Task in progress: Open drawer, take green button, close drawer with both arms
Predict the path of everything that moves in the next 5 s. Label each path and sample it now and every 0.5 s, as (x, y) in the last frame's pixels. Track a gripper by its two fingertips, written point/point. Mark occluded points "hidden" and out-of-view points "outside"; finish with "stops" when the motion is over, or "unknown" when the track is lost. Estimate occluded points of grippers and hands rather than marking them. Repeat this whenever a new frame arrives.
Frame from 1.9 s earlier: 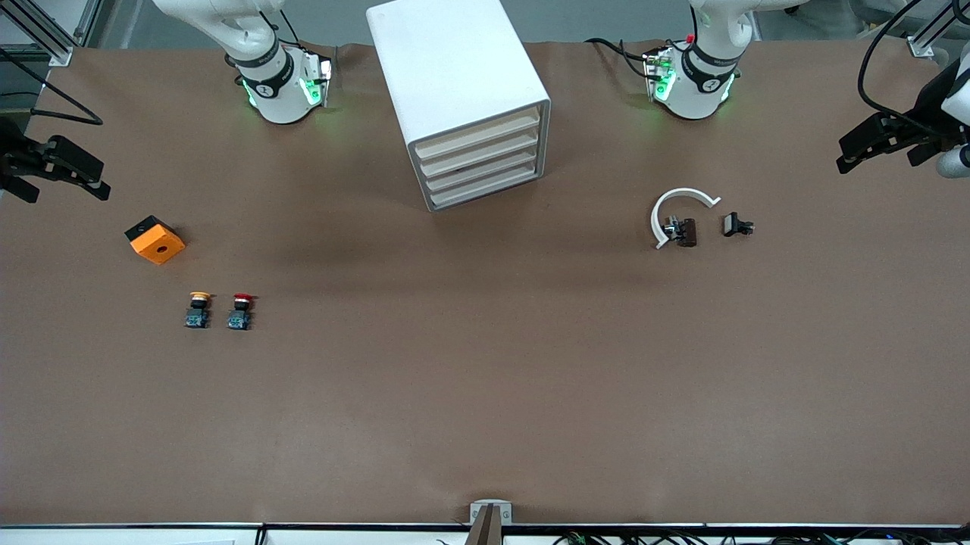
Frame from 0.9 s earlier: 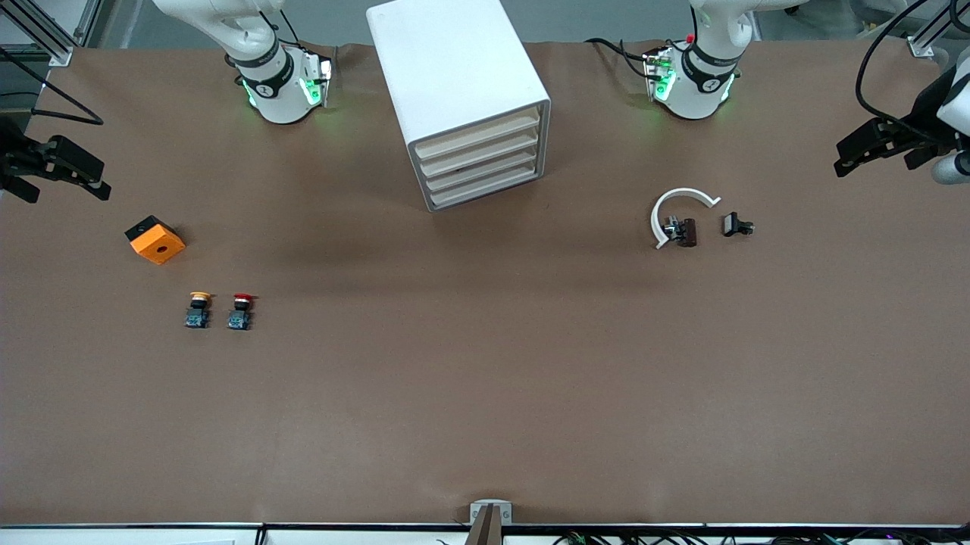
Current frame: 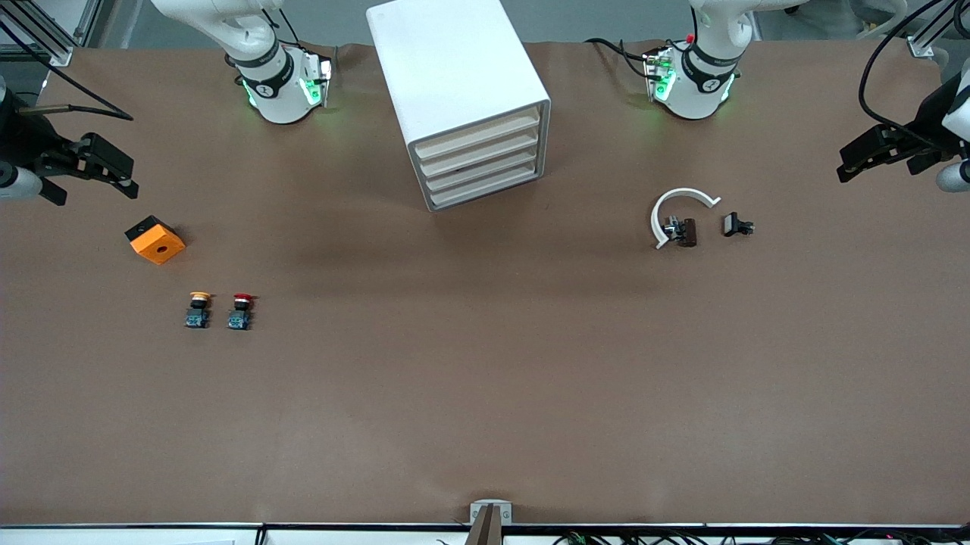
robot's left gripper: (842, 177)/(906, 170) (847, 194)/(908, 182) (801, 278)/(843, 247) (731, 320)/(759, 282) (682, 318)/(701, 277) (633, 302)/(647, 260) (592, 282)/(601, 241) (559, 260)/(563, 222) (526, 241)/(528, 206) (510, 226)/(512, 193) (490, 205)/(492, 174)
robot's right gripper: (67, 199)/(134, 193) (73, 202)/(139, 195) (83, 202)/(149, 195) (127, 205)/(192, 192) (184, 213)/(247, 193) (215, 220)/(275, 198) (260, 204)/(319, 205) (328, 183)/(378, 205) (376, 174)/(414, 208) (389, 177)/(418, 217) (415, 173)/(443, 212)

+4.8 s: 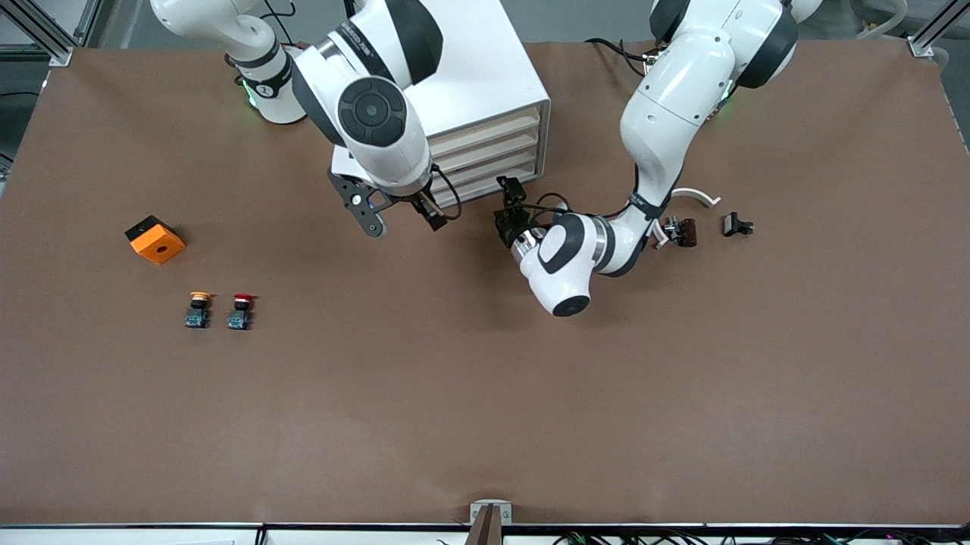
white bottom drawer: (471, 156) (471, 156) (471, 156) (471, 156) (471, 156) (473, 159) (481, 172) (486, 181) (490, 190) stops
green push button: hidden hidden hidden hidden hidden hidden (480, 179) (484, 187) (489, 196) stops
robot's left gripper: (497, 210)/(499, 179) (487, 198)/(487, 168) (487, 187)/(486, 160) (485, 179)/(484, 155) (483, 170)/(483, 159) (486, 171)/(485, 167) (495, 192)/(494, 187) (502, 206)/(501, 202) (506, 214)/(505, 210) (509, 225)/(507, 218) (523, 259)/(518, 232)
robot's right gripper: (403, 177)/(431, 217) (418, 171)/(445, 211) (424, 170)/(452, 209) (428, 175)/(450, 205) (431, 180)/(447, 201) (430, 178)/(448, 202) (430, 180)/(449, 205) (443, 192)/(464, 219) (449, 198)/(471, 225) stops

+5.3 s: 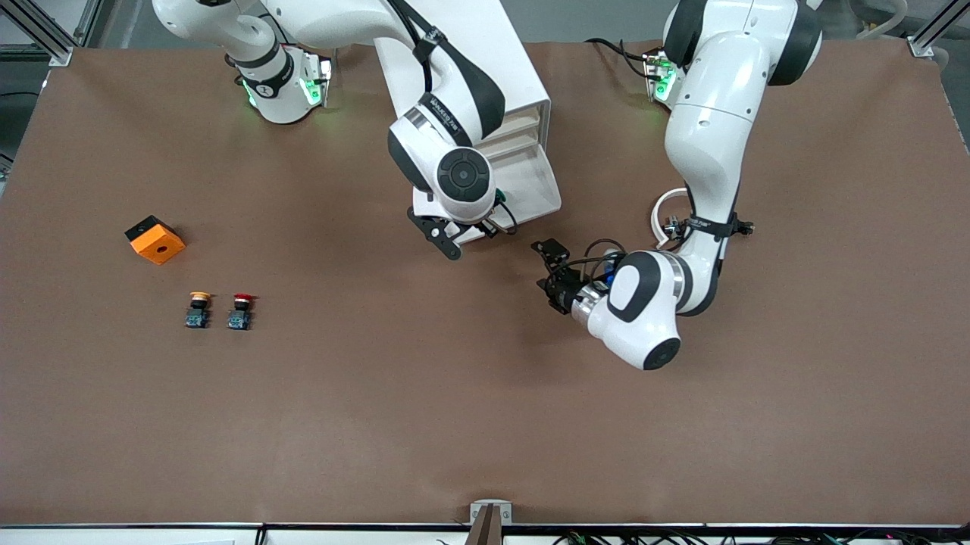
robot's left gripper: (539, 279)/(534, 245) (584, 299)/(586, 259) (649, 326)/(655, 281) (709, 332)/(723, 284) (759, 320)/(790, 279) (777, 315)/(815, 280) (783, 312)/(832, 290) (797, 298)/(847, 279) (796, 298)/(846, 280) (791, 299)/(842, 281) (773, 301)/(824, 285)

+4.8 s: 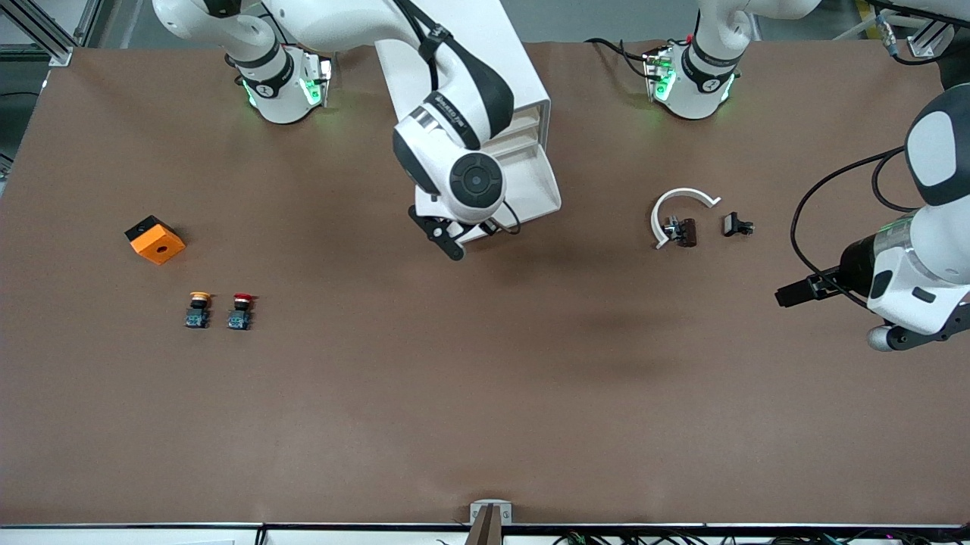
green push button: hidden (420, 209) (344, 235) (294, 278) (277, 312) (266, 318) (270, 313) (275, 311) stops
robot's left gripper: (781, 300)/(832, 283) (753, 304)/(805, 290) (701, 311)/(752, 302) (659, 317)/(707, 309) (614, 313)/(659, 307) (584, 306)/(626, 296) (555, 295)/(595, 283) (544, 294)/(583, 281) (541, 296)/(578, 279) (505, 266)/(542, 253) (492, 246)/(529, 236)
robot's right gripper: (460, 201)/(474, 216) (407, 210)/(424, 223) (324, 247)/(346, 254) (278, 292)/(301, 294) (264, 325)/(285, 326) (249, 327)/(269, 328) (257, 322)/(275, 323) (263, 317)/(282, 318) (263, 319)/(284, 319) (244, 318)/(286, 320) (212, 297)/(258, 300)

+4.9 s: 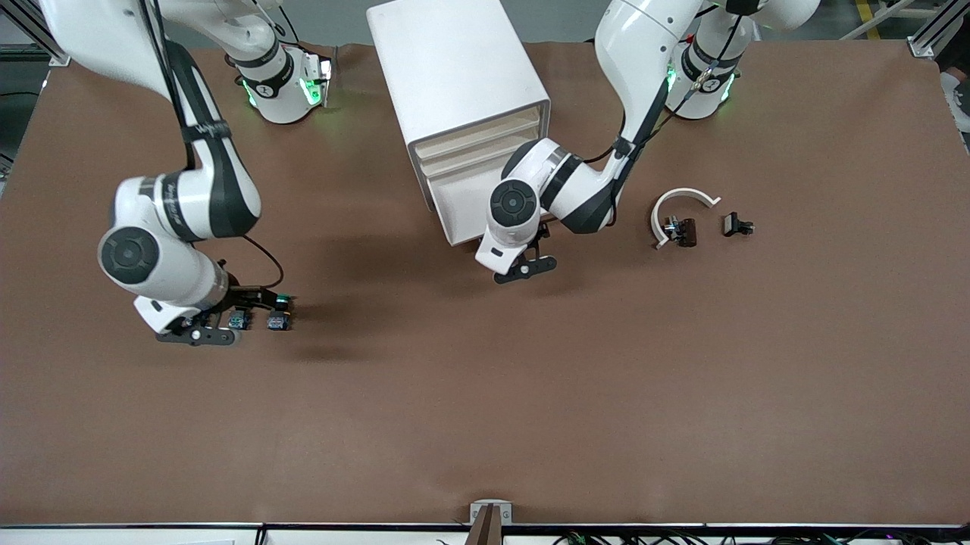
white bottom drawer: (493, 194) (487, 184) (479, 169) (473, 158) stops
robot's left gripper: (494, 249)/(531, 239) (486, 236)/(523, 226) (473, 216)/(510, 207) (467, 196)/(503, 186) (464, 189)/(499, 177) (462, 186)/(497, 174) (462, 186)/(497, 174) (469, 219)/(504, 203) (523, 274)/(558, 252) (616, 316)/(651, 289) (716, 316)/(756, 292)
robot's right gripper: (220, 302)/(265, 305) (176, 261)/(228, 264) (100, 229)/(159, 230) (52, 194)/(117, 191) (46, 173)/(113, 169) (29, 169)/(99, 166) (36, 182)/(105, 179) (49, 187)/(115, 182) stops

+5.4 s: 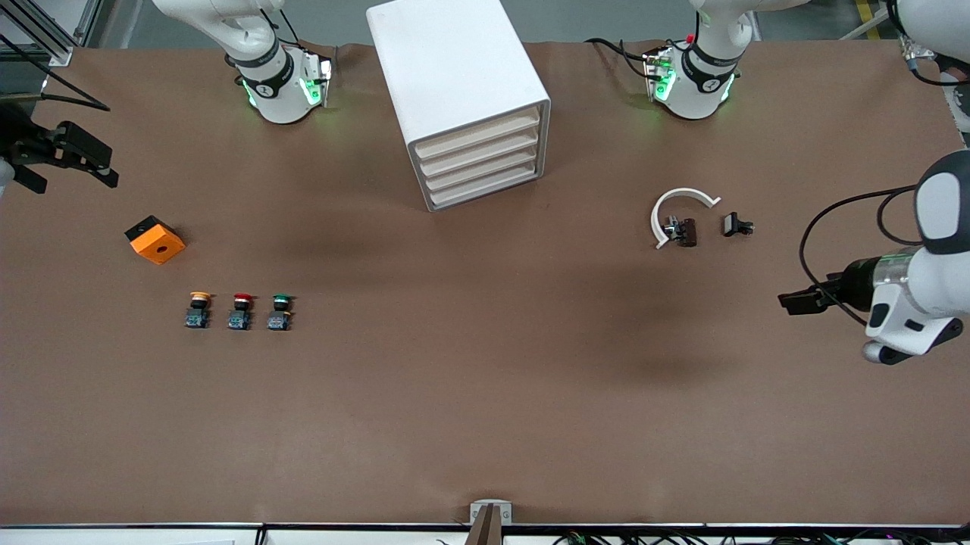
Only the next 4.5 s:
robot's left gripper: (784, 300)/(828, 281) (825, 273)/(880, 266) (864, 248)/(927, 245) (857, 241)/(921, 240) (860, 235)/(924, 234) (850, 193)/(915, 193) (828, 180)/(893, 183) (830, 178)/(898, 181) (824, 172)/(890, 176) (821, 167)/(887, 171)

